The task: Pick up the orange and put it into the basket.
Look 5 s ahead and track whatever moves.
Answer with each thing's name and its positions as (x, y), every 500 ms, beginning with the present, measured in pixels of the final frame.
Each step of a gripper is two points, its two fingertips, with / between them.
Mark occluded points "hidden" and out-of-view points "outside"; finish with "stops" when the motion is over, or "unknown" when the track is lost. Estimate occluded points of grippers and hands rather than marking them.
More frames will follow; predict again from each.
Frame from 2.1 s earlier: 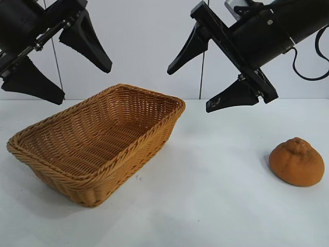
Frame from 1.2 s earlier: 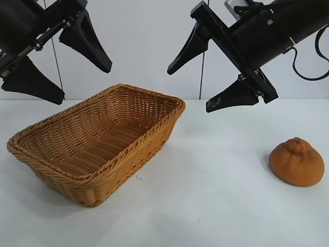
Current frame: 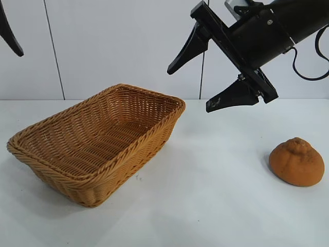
brown wicker basket: (96, 144) (96, 144) (96, 144) (96, 144) (96, 144) (96, 144) (96, 144) (101, 143) (110, 141) (119, 115) (114, 105)
left gripper: (22, 56)/(0, 85) (43, 74)/(0, 104) (40, 93)/(0, 126) (49, 128)/(0, 167) (53, 127)/(5, 170) (58, 118)/(13, 161) (60, 132)/(14, 174) (64, 150)/(31, 185) (56, 155)/(45, 175) (57, 126)/(50, 140) (49, 111)/(36, 116)

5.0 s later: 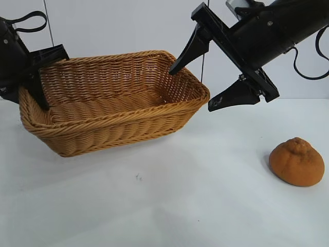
brown wicker basket: (112, 103) (129, 126) (126, 153) stops
left gripper: (47, 110)/(34, 116) (71, 124)/(56, 125) (72, 146)/(60, 146) (92, 138)/(43, 143) (90, 92)/(46, 104) (50, 82)/(11, 83) (10, 77)/(0, 77) outside outside outside outside
right gripper: (170, 74)/(209, 108) (171, 74)/(209, 108) (171, 74)/(209, 108) (171, 74)/(209, 108) (171, 74)/(209, 108) (171, 74)/(209, 108) (171, 74)/(209, 108) (171, 74)/(209, 108) (171, 74)/(209, 108) (174, 83)/(215, 113) (222, 74)/(271, 85)

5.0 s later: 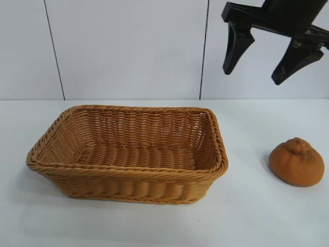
knobbly orange: (297, 162) (297, 162) (297, 162) (300, 148) (292, 93) (226, 75) (139, 104) (134, 147) (130, 151) stops
right gripper: (226, 74)/(276, 82) (282, 99)/(328, 105) (279, 154)/(321, 158) (292, 149)/(312, 141) (285, 94)/(307, 86) (219, 77)/(242, 67) (134, 108)/(154, 97) (127, 142)/(153, 135) (122, 111)/(173, 111) (177, 74)/(230, 73) (278, 62)/(328, 63)

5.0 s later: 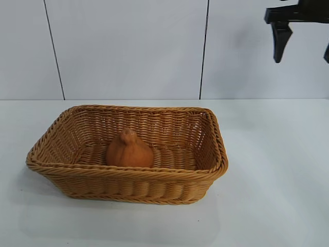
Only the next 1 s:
right gripper: (278, 62)/(328, 63) (298, 88)/(328, 90) outside

